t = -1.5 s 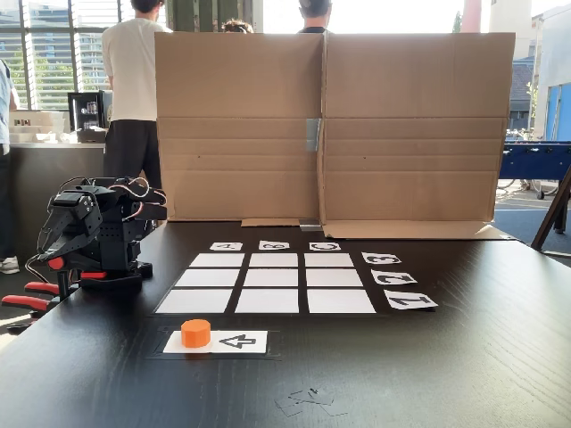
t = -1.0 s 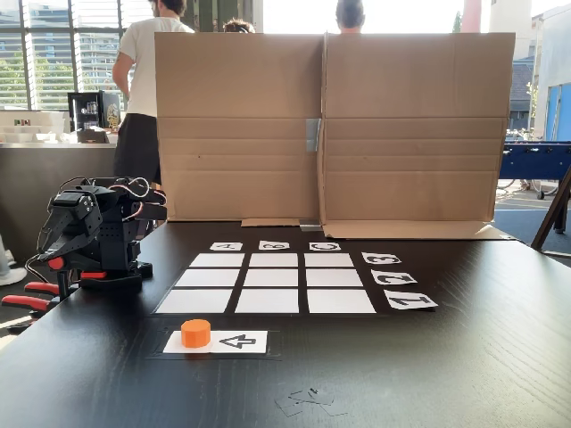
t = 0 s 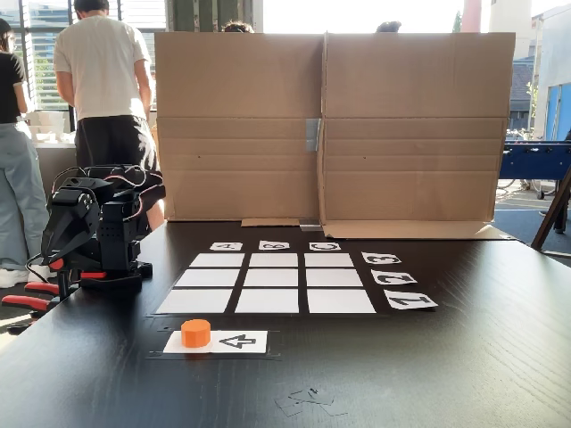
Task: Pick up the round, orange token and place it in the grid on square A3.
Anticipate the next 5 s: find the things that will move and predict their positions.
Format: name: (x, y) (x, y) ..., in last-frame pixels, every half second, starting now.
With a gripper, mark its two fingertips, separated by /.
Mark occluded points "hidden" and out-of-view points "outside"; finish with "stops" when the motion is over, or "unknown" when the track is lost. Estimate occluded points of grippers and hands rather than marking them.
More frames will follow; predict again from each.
black robot gripper: (42, 265)/(46, 263) (48, 242)/(54, 240) (54, 219)/(61, 218) (94, 248)/(135, 209) (134, 276)/(210, 201) (154, 293)/(245, 213) (171, 310)/(264, 240) (171, 319)/(265, 256) (171, 326)/(262, 274) (171, 332)/(257, 293) (172, 339)/(244, 315)

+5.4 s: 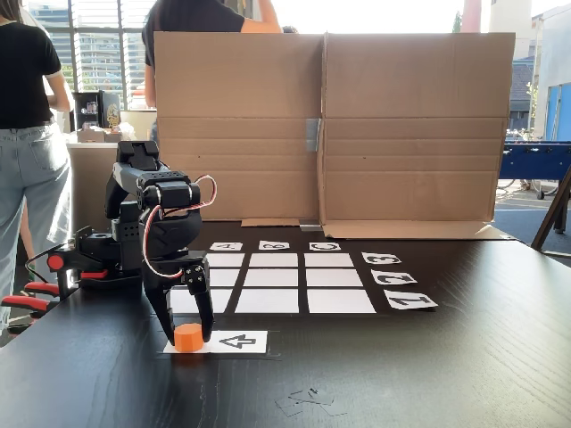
round orange token: (188, 337) (212, 267) (234, 219) (232, 216) (221, 230) (216, 245) (210, 254) stops
black robot gripper: (174, 345)/(206, 342) (200, 277)/(228, 270) (224, 229)/(244, 217) (228, 224)/(235, 213) (220, 237)/(223, 227) (214, 251)/(217, 243) (210, 261)/(212, 252) (213, 262)/(216, 245) (236, 239)/(247, 208) (247, 197)/(262, 173) (196, 195)/(207, 181)

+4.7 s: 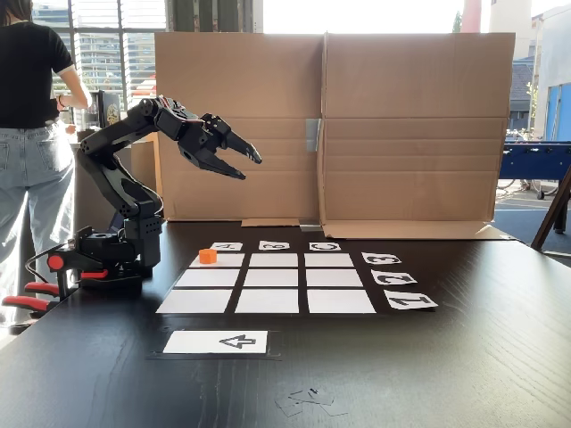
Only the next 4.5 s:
black robot gripper: (245, 178)/(260, 162) (162, 206)/(171, 193) (79, 235)/(81, 225) (29, 253)/(29, 246) (29, 259)/(29, 249) (29, 259)/(26, 248) stops

